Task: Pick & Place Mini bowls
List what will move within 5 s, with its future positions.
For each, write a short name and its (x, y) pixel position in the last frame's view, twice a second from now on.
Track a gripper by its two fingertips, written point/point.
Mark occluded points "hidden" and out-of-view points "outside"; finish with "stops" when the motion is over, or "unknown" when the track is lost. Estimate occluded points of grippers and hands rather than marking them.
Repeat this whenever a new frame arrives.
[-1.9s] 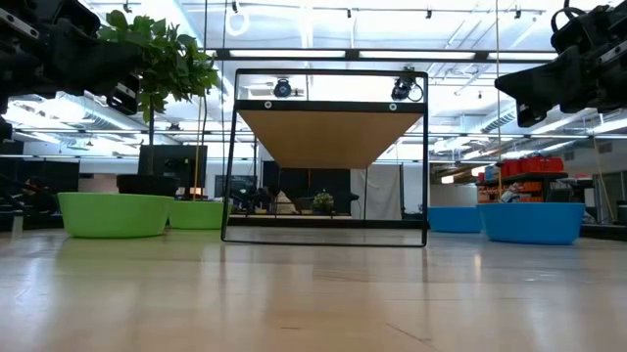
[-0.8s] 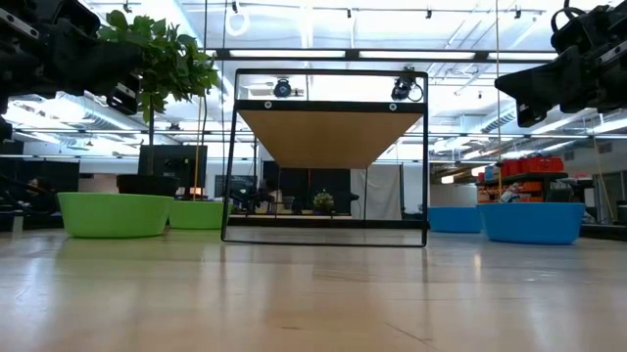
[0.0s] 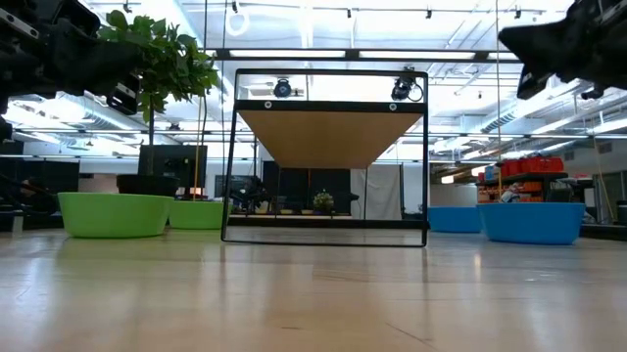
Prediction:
robot's right gripper: (499, 35)/(498, 37) outside outside outside outside outside outside outside outside outside outside

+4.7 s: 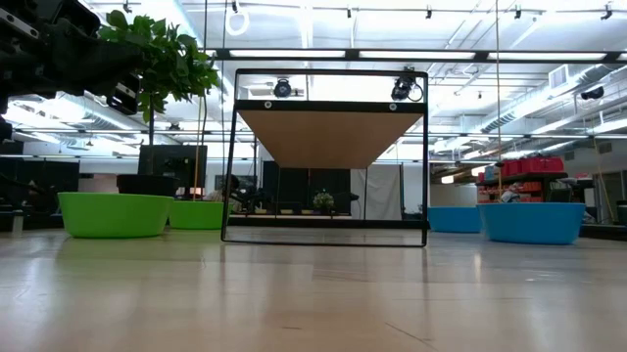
robot's right gripper: outside outside outside outside (447, 1)/(449, 1) (456, 27)/(457, 27) (475, 78)/(476, 77) (482, 113)/(484, 113) (486, 146)/(489, 146) (479, 168)/(482, 168) (478, 184)/(481, 184)

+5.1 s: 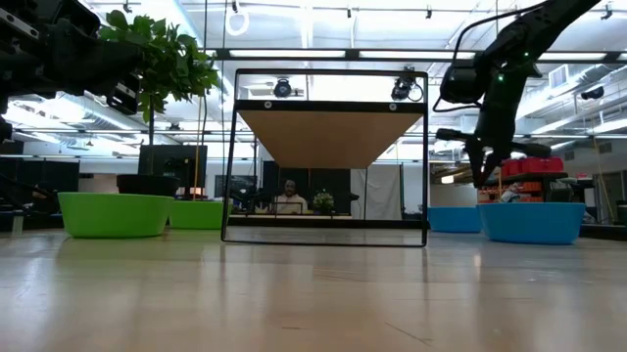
small blue bowl: (456, 219) (456, 219) (456, 219) (455, 219) (455, 219) (452, 219) (449, 219) (441, 204) (424, 158) (400, 99) (370, 60)
robot's right gripper: (477, 186)/(479, 187) (480, 197)/(484, 199) (474, 196)/(488, 200) (471, 204)/(485, 208) (473, 208)/(485, 212) (475, 207)/(481, 209) (478, 208)/(478, 208) (473, 197)/(474, 197) (453, 155)/(453, 155) (424, 99)/(424, 99) (394, 65)/(394, 65)

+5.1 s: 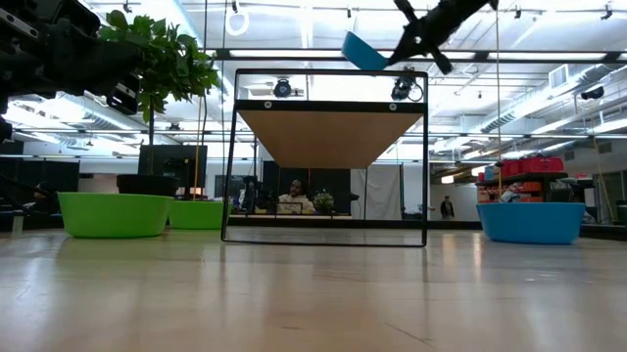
small blue bowl: (363, 54) (334, 62) (315, 81) (322, 109) hidden hidden (331, 88) hidden hidden hidden hidden
robot's right gripper: (388, 63)/(388, 63) (358, 71)/(358, 71) (343, 90)/(343, 90) (353, 115)/(353, 115) (355, 121)/(355, 121) (361, 98)/(361, 98) (360, 92)/(360, 92) (357, 115)/(357, 115) (362, 127)/(362, 127) stops

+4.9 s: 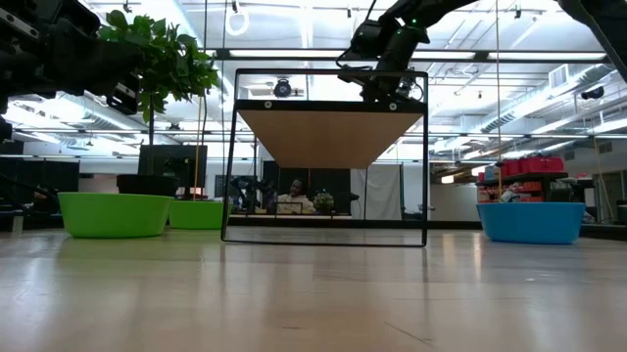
robot's right gripper: (363, 129)/(363, 129) (361, 131)/(361, 131) (359, 132)/(359, 132) (353, 129)/(357, 131) (361, 117)/(368, 121) (374, 93)/(379, 98) (392, 90)/(397, 94) (445, 95)/(449, 99) (482, 87)/(483, 91) (497, 77)/(492, 80) (495, 83)/(488, 85)

